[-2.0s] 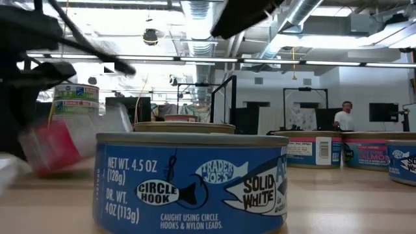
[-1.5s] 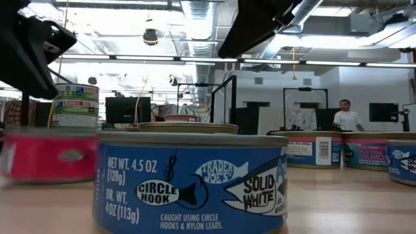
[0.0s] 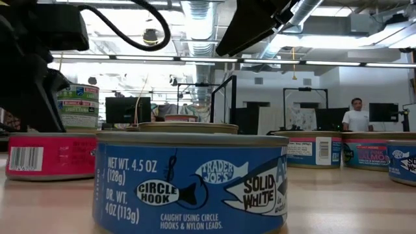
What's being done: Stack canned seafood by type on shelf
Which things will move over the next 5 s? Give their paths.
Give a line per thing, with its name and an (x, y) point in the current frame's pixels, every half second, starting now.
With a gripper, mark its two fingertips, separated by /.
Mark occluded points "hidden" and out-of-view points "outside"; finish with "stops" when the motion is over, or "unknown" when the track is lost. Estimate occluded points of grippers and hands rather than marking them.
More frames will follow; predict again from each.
pink pull-tab can: (54, 156) (91, 138) (114, 148) (116, 148) hidden hidden hidden hidden hidden (113, 127) (117, 128)
robot's left gripper: (50, 144)/(45, 143) (37, 158)/(37, 158) (75, 120)/(75, 120) (96, 129)/(84, 137) (103, 141)/(93, 153) (86, 158)/(86, 158) (95, 139)/(92, 141) (120, 130)/(105, 149) (117, 144)/(107, 155) (97, 163)/(97, 163) (90, 164)/(90, 164)
robot's right gripper: (220, 53)/(229, 53) (207, 46)/(218, 51) (198, 49)/(209, 54) (200, 54)/(211, 58) stops

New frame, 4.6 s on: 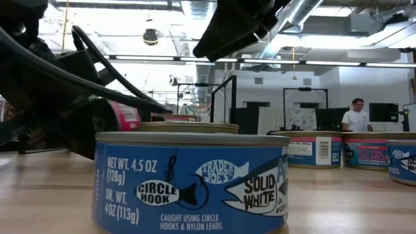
pink pull-tab can: (113, 127) (118, 128) (118, 129) (114, 129) (115, 119) (120, 101) (125, 83) (135, 103) (134, 119) (133, 124) (133, 124)
robot's left gripper: (99, 161)/(99, 161) (80, 160)/(80, 160) (102, 83)/(90, 85) (143, 87)/(123, 87) (134, 113)/(110, 113) (129, 118)/(116, 119) (135, 80)/(129, 73) (141, 100)/(141, 93) (136, 117)/(138, 108) (139, 106)/(140, 100) (147, 55)/(140, 47)
robot's right gripper: (198, 55)/(210, 59) (193, 59)/(207, 64) (219, 68)/(227, 69) (251, 66)/(253, 66) (262, 60)/(266, 65) (261, 63)/(264, 67) (256, 57)/(259, 64) (252, 54)/(255, 61) (252, 53)/(255, 61) (251, 57)/(254, 63) (249, 58)/(250, 65)

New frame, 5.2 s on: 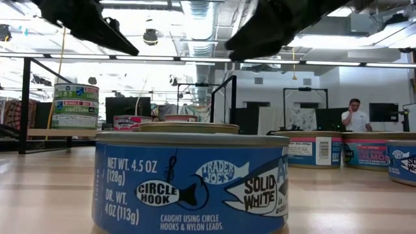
pink and blue salmon can: (188, 153) (188, 153) (188, 153) (188, 153) (189, 153) (196, 146) (227, 124) (262, 128) (255, 128) (248, 128) (242, 129)
robot's left gripper: (137, 53)/(130, 49) (140, 45)/(130, 42) (148, 72)/(133, 69) (152, 95)/(144, 102) (152, 101)/(145, 108) (151, 103)/(144, 110) (150, 103)/(143, 111) (149, 106)/(141, 113) (157, 87)/(141, 86) (205, 45)/(184, 33) (226, 25)/(193, 7)
robot's right gripper: (227, 48)/(229, 59) (237, 34)/(236, 55) (220, 14)/(223, 51) (227, 76)/(231, 94) (228, 120)/(231, 126) (243, 137)/(244, 138) (273, 166)/(268, 156) (276, 158)/(272, 150) (282, 58)/(278, 76) (319, 82)/(303, 99) (384, 102)/(352, 111)

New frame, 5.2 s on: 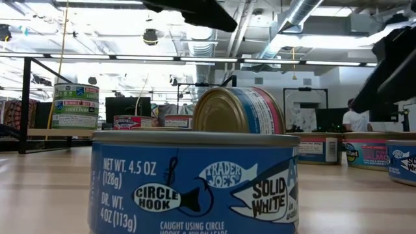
pink and blue salmon can: (239, 129) (239, 129) (238, 129) (233, 127) (202, 86) (184, 77) (182, 88) (184, 91) (184, 96) (183, 98) (182, 100)
robot's left gripper: (232, 29)/(202, 10) (255, 60)/(220, 47) (260, 106)/(213, 106) (243, 112)/(208, 121) (217, 48)/(201, 57) (181, 65)/(178, 76) (182, 80)/(179, 91) (185, 83)/(181, 93) (185, 89)/(179, 98) (184, 92)/(178, 101) (184, 95)/(175, 105)
robot's right gripper: (380, 97)/(350, 107) (368, 69)/(350, 76) (364, 70)/(348, 80) (364, 66)/(347, 78) (364, 62)/(347, 77) (338, 78)/(330, 87) (330, 72)/(325, 82) stops

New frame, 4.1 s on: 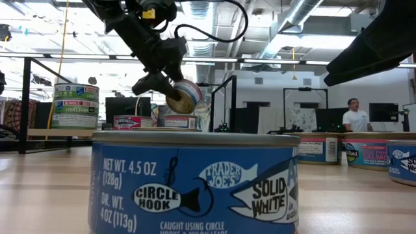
pink and blue salmon can: (184, 97) (183, 99) (182, 101) (180, 103) (181, 105) stops
robot's left gripper: (185, 89)/(179, 99) (184, 92)/(177, 102) (184, 95)/(174, 106) (179, 98)/(170, 110) (183, 93)/(175, 103) (181, 78)/(175, 85) (153, 65)/(128, 79) (148, 73)/(132, 83) (151, 111)/(137, 132) (161, 89)/(152, 114) (156, 102)/(140, 131)
robot's right gripper: (329, 70)/(324, 81) (329, 70)/(324, 81) (329, 70)/(324, 81) (329, 70)/(324, 81) (329, 70)/(324, 81) (330, 72)/(325, 81) (295, 73)/(292, 82) (246, 55)/(245, 68) stops

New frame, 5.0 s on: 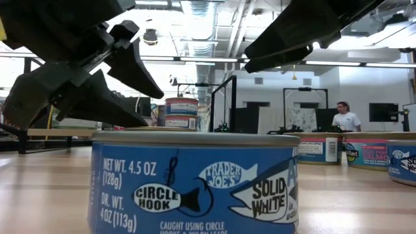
teal and pink Wild Planet salmon can: (160, 148) (153, 145) (143, 142) (131, 142) (121, 132) (117, 128) (95, 128) (78, 128) (89, 127) (115, 128) (118, 129)
robot's left gripper: (156, 102)/(140, 131) (149, 102)/(130, 131) (142, 100)/(118, 131) (130, 97)/(102, 130) (119, 104)/(82, 139) (116, 107)/(77, 142) (105, 110)/(63, 145) (98, 117)/(58, 148) (66, 89)/(25, 79) (81, 55)/(55, 18) (100, 42)/(89, 3)
robot's right gripper: (248, 55)/(246, 68) (248, 55)/(246, 69) (248, 55)/(246, 69) (249, 56)/(247, 69) (249, 56)/(247, 69) (249, 56)/(247, 70) (205, 81)/(209, 91) (169, 113)/(172, 99) (182, 94)/(186, 87) (195, 126)/(196, 112) (194, 123)/(193, 111)

